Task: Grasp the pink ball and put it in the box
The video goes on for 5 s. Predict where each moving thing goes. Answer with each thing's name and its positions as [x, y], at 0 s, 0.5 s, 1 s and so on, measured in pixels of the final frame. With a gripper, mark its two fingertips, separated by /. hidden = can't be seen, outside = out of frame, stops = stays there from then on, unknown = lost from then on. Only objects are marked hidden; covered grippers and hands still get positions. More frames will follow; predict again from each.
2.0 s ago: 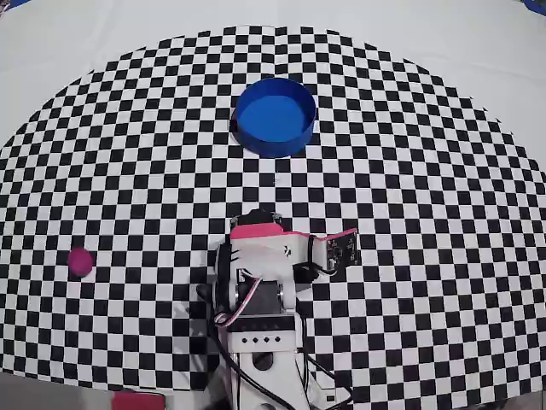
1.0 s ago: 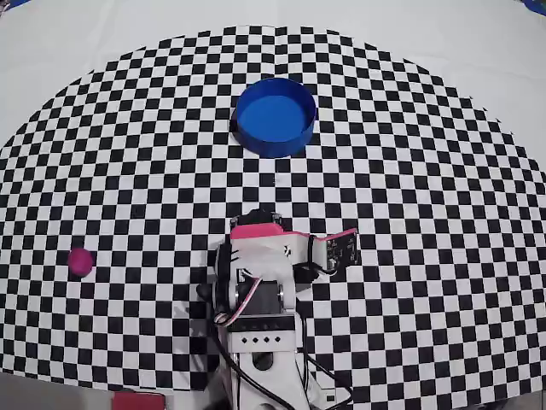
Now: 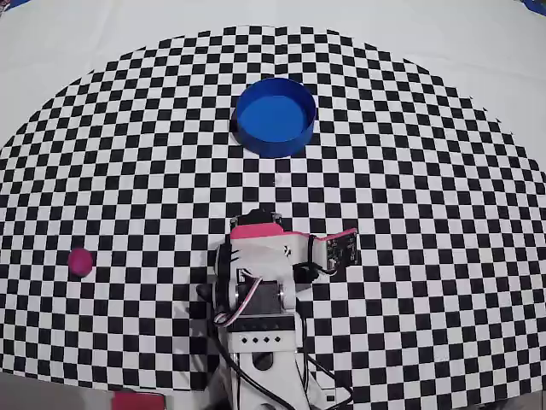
gripper: [262, 191]/[262, 191] [262, 191]/[262, 191] [262, 191]/[262, 191] [262, 191]/[262, 191] [262, 191]/[262, 191] [262, 188]/[262, 188] [262, 143]/[255, 131] [262, 127]/[235, 122] [266, 111]/[230, 113] [245, 104]/[209, 108] [213, 108]/[177, 116]

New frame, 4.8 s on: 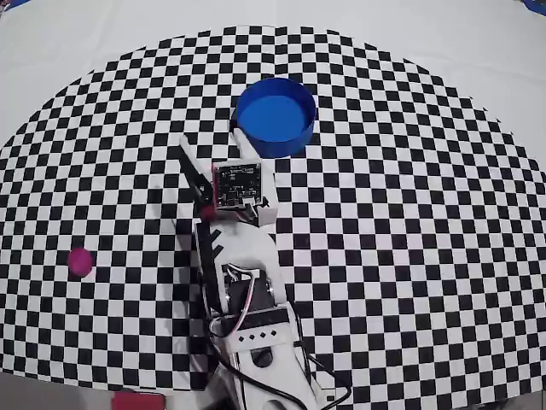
gripper: [232, 103]/[196, 109] [176, 117]/[143, 131] [126, 142]/[96, 162] [85, 174]/[61, 199] [68, 194]/[46, 222] [59, 209]/[40, 238] [62, 215]/[44, 243] [74, 228]/[57, 255] [73, 228]/[56, 254] [76, 223]/[59, 248] [80, 222]/[63, 246]

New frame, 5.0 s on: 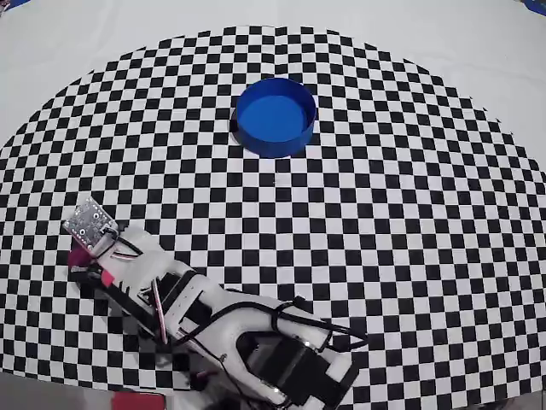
gripper: [79, 220]/[61, 244] [76, 219]/[59, 243] [73, 217]/[57, 240] [74, 218]/[57, 241] [72, 217]/[56, 240] [74, 220]/[58, 243] [74, 223]/[58, 246] [72, 225]/[57, 248] [70, 228]/[55, 251] [73, 231]/[58, 254] [67, 229]/[53, 252]

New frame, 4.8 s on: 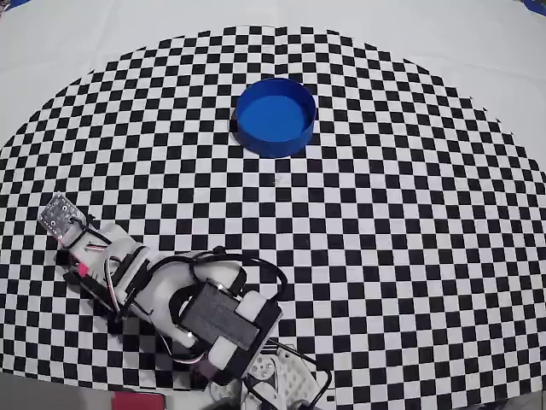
gripper: [66, 227]/[52, 250] [70, 232]/[56, 255] [67, 230]/[53, 252] [65, 228]/[51, 251] [67, 231]/[53, 253] [68, 231]/[54, 254] [69, 232]/[55, 255] [70, 232]/[62, 244] [65, 227]/[57, 239] [60, 209]/[51, 221] [70, 189]/[59, 202]

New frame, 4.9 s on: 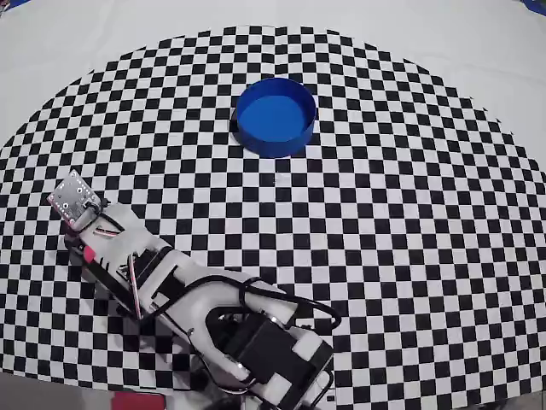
pink ball: [78, 231] [106, 199] [134, 167] [158, 146] [180, 136] hidden hidden hidden hidden hidden hidden
gripper: [66, 196]/[56, 209] [91, 163]/[79, 174] [128, 130]/[113, 139] [166, 102]/[149, 109] [186, 92]/[169, 98] [211, 86]/[193, 90] [229, 85]/[210, 88] [253, 85]/[234, 86] [279, 86]/[260, 86] [292, 89]/[274, 89] [294, 91]/[275, 90]

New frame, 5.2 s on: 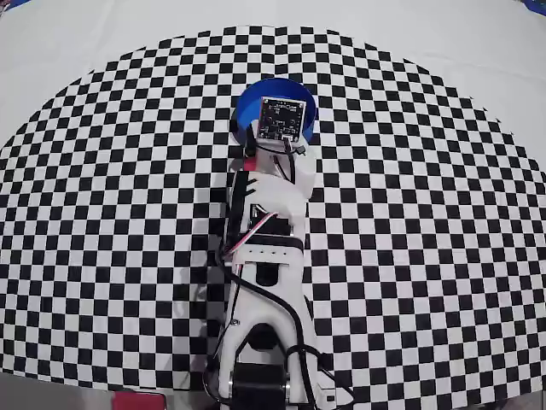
gripper: [293, 91]/[275, 90] [292, 93]/[274, 92] [290, 85]/[272, 84] [290, 79]/[272, 78] [291, 75]/[273, 74] [291, 74]/[274, 73] [295, 69]/[279, 68] stops

